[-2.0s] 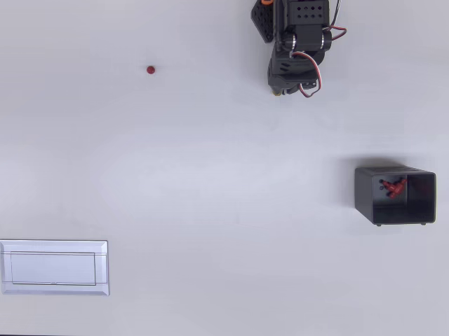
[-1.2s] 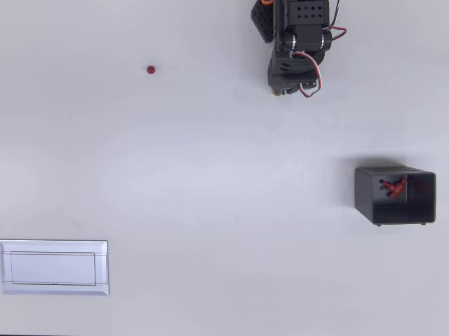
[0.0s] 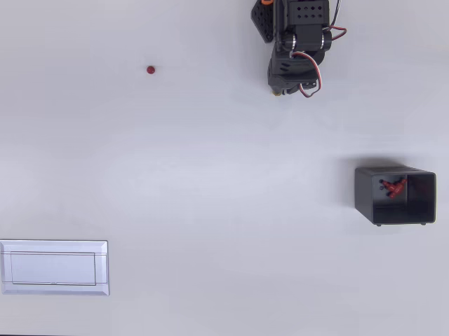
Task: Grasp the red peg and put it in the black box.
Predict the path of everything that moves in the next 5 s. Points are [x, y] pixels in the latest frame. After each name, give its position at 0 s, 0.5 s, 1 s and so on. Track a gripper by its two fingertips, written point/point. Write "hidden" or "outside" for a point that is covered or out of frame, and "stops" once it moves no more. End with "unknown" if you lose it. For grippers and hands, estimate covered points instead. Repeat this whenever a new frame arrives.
black robot gripper: [277, 94]/[283, 93] [273, 99]/[280, 98] [264, 109]/[273, 110] [231, 109]/[242, 114] [203, 106]/[213, 115] [187, 96]/[195, 107] [183, 77]/[192, 91] [174, 47]/[181, 63] [168, 50]/[173, 66] [167, 55]/[172, 71] [164, 55]/[169, 73]

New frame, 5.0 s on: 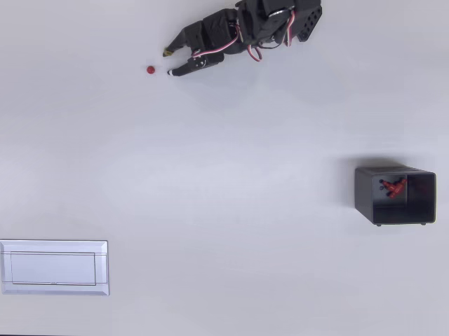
red peg: [151, 70] [151, 70] [151, 70] [151, 70] [151, 71] [151, 71] [152, 72] [154, 72] [159, 74] [172, 88] [212, 134]
black robot gripper: [164, 55]/[169, 73] [162, 57]/[166, 74] [157, 56]/[162, 74] [152, 58]/[157, 77] [148, 62]/[154, 81] [145, 66]/[151, 85] [144, 68]/[149, 85] [145, 70]/[149, 79] [150, 72]/[153, 81] [163, 87]/[167, 96] [202, 137]/[210, 143]

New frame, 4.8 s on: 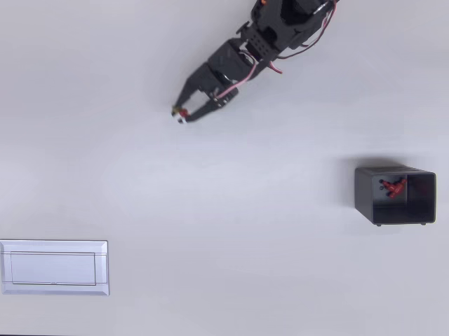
red peg: [183, 113] [255, 167] [338, 204] [400, 203] [418, 200] [406, 195] [394, 191] stops
black robot gripper: [173, 113]/[180, 121] [246, 174]/[257, 176] [333, 214]/[345, 212] [397, 213]/[409, 207] [416, 210]/[431, 202] [404, 208]/[424, 197] [393, 205]/[418, 193] [362, 189]/[378, 182] [300, 159]/[308, 156] [280, 119]/[285, 118] [277, 100]/[283, 99]

